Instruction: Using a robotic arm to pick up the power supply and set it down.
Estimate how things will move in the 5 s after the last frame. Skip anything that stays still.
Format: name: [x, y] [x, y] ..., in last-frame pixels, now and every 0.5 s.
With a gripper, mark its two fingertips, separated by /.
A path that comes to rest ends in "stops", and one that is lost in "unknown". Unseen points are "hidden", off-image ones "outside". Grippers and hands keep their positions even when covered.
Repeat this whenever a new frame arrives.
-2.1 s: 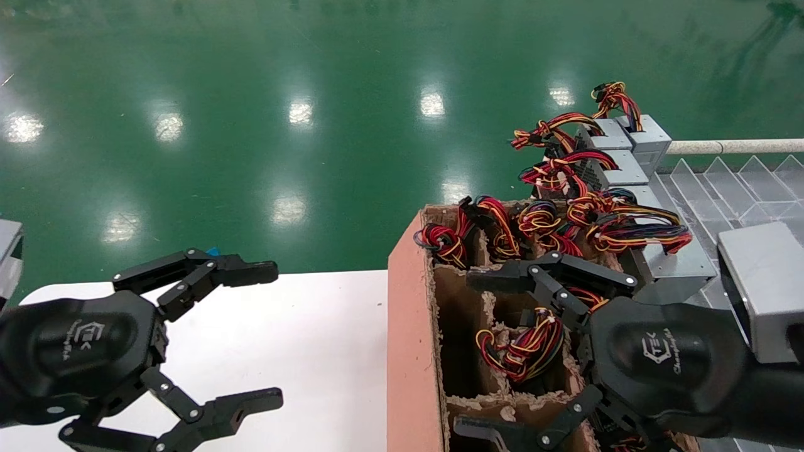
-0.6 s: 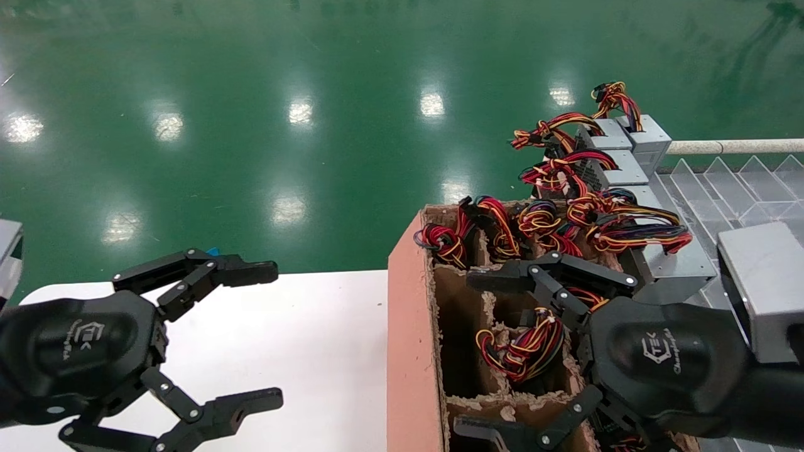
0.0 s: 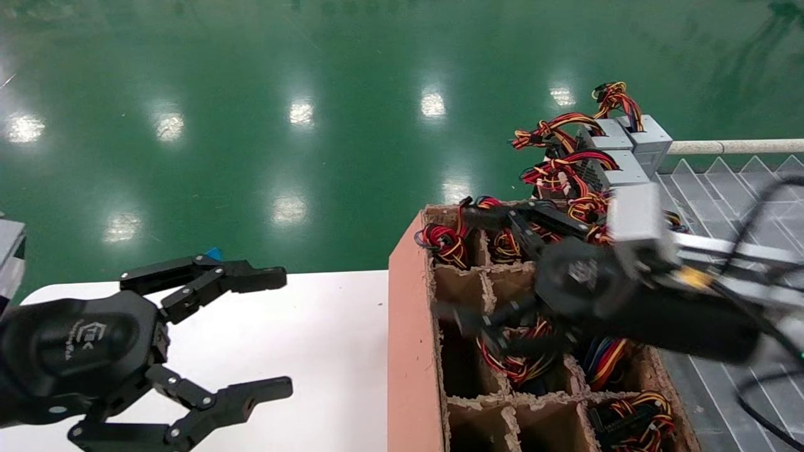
grey power supply with cable bundle: [448, 247] [448, 247] [448, 247] [448, 247] [450, 247] [455, 234] [475, 167] [559, 82] [687, 75] [733, 121] [714, 153]
robot's left gripper: [284, 388]/[281, 277] [296, 362]/[293, 294] [301, 337]/[300, 314] [301, 328]/[301, 322] stops
robot's right gripper: [449, 298]/[471, 230] [426, 258]/[450, 207] [430, 250]/[450, 208] [435, 249]/[446, 224] [444, 245]/[447, 237] [450, 205]/[451, 201] [497, 66]/[499, 62] outside outside outside [765, 61]/[768, 57]

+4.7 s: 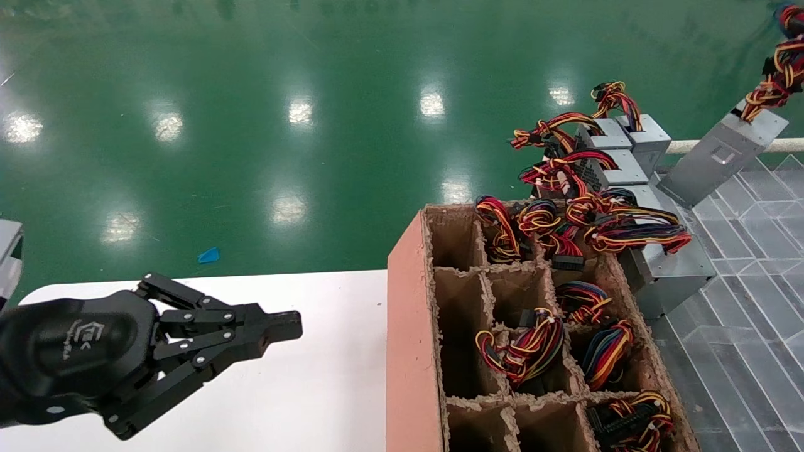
grey power supply with cable bundle: [730, 141] [703, 161] [699, 162] [693, 163] [684, 161] [676, 160] [674, 161] [677, 163] [681, 166] [685, 168] [688, 169]
robot's right gripper: [798, 29]/[802, 25] [758, 68]/[762, 65] [766, 71]/[769, 67] [699, 88]/[701, 85] [654, 102]/[657, 99] [666, 87]/[669, 84] [690, 86]/[693, 83] [695, 90]/[698, 87] [710, 93]/[713, 91] [700, 85]/[712, 78] [692, 70]/[726, 50]

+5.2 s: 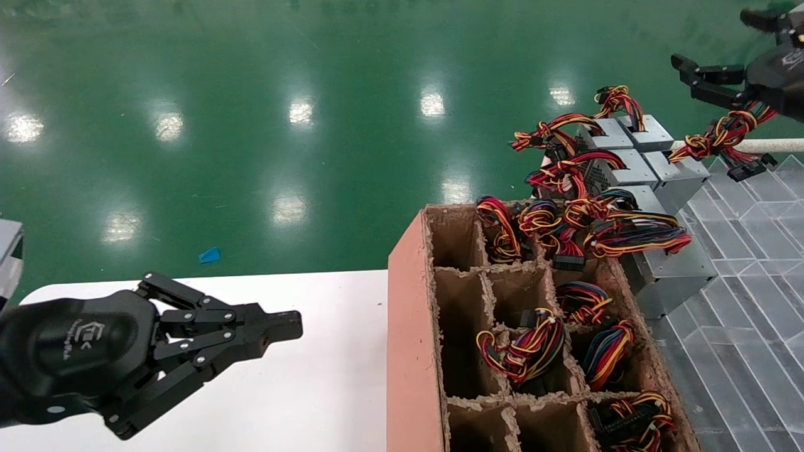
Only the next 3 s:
robot's left gripper: [301, 328]/[301, 322] [301, 328]/[301, 322] [301, 328]/[301, 322] [301, 336]/[300, 316] [297, 361]/[294, 295] [284, 387]/[282, 278] [279, 396]/[276, 273]
robot's right gripper: [687, 63]/[731, 35] [665, 61]/[722, 19] [616, 90]/[665, 41] [552, 168]/[586, 109] [493, 330]/[507, 239] [477, 447]/[478, 323] [479, 421]/[483, 306]

